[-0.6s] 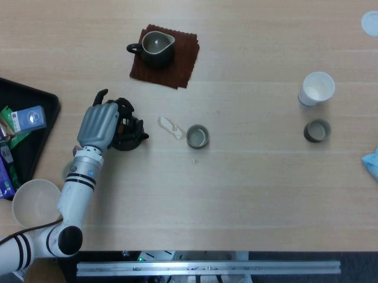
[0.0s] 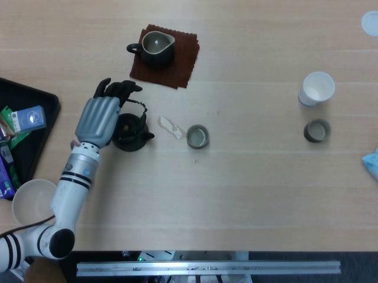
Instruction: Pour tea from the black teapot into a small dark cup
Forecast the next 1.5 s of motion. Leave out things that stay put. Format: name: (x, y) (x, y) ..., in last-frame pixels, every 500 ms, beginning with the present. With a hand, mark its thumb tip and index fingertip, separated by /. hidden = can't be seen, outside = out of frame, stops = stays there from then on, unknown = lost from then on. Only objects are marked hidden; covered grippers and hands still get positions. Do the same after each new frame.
robot hand: (145, 114)/(142, 89) (103, 116)/(102, 83) (64, 134)/(61, 101) (55, 147)/(52, 115)

